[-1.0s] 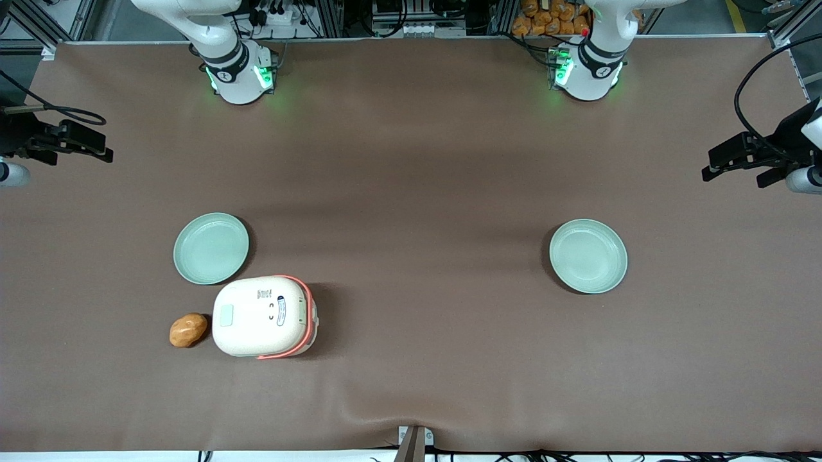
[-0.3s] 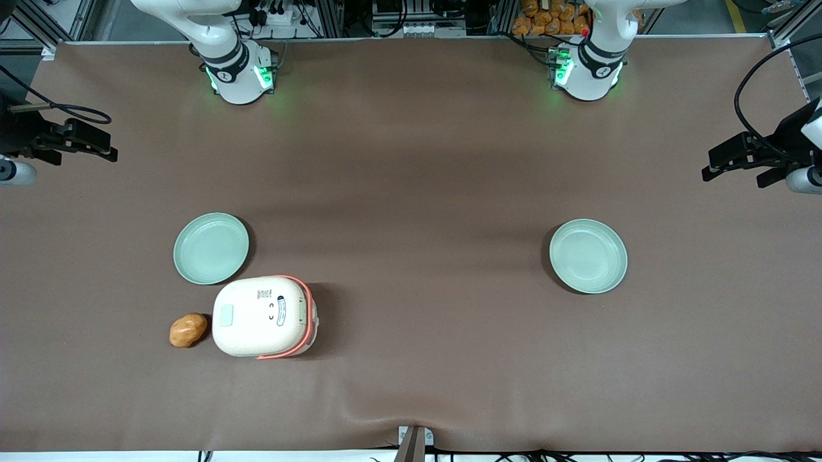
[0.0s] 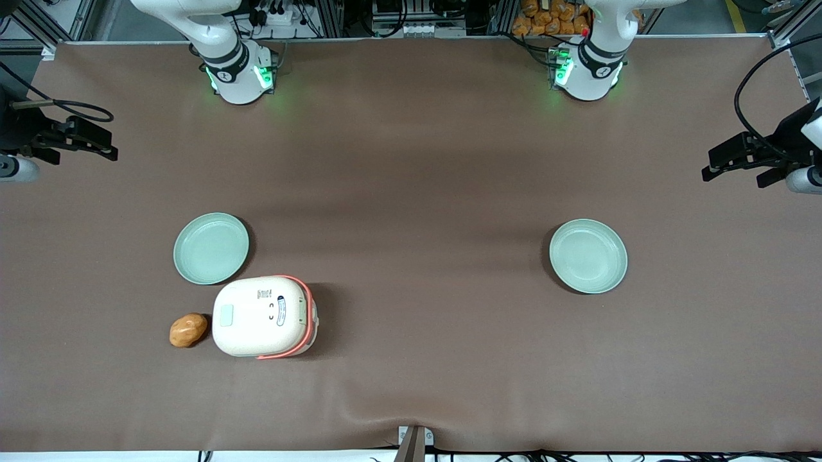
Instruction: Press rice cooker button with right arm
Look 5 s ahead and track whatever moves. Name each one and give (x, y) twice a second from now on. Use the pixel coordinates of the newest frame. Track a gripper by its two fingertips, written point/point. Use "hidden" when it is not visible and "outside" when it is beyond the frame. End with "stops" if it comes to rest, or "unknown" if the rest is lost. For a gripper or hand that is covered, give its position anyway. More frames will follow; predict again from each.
gripper: (63, 160)/(115, 156) (82, 160)/(137, 153) (124, 196)/(178, 184) (154, 251)/(205, 238) (190, 280)/(215, 273) (218, 297)/(219, 297) (218, 311)/(218, 311) (227, 318)/(228, 318) stops

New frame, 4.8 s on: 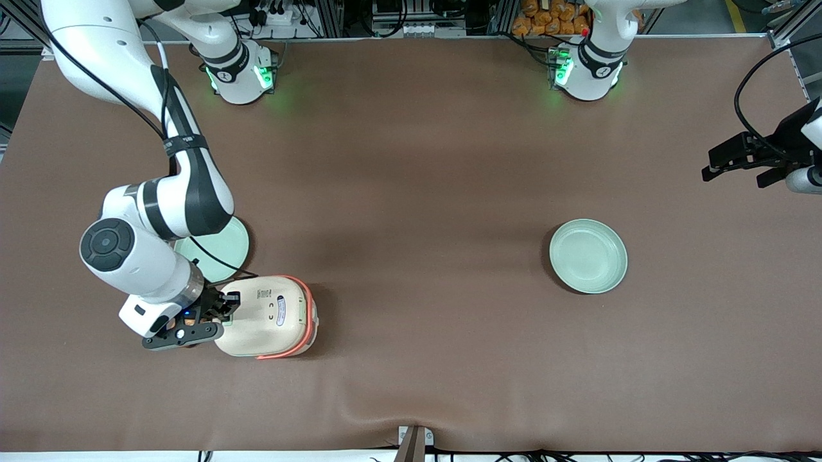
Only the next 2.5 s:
gripper: (227, 317)/(227, 317) (223, 320)/(230, 319) (192, 311)/(233, 302) (180, 265)/(226, 254) (101, 200)/(150, 193) (63, 172)/(115, 170)

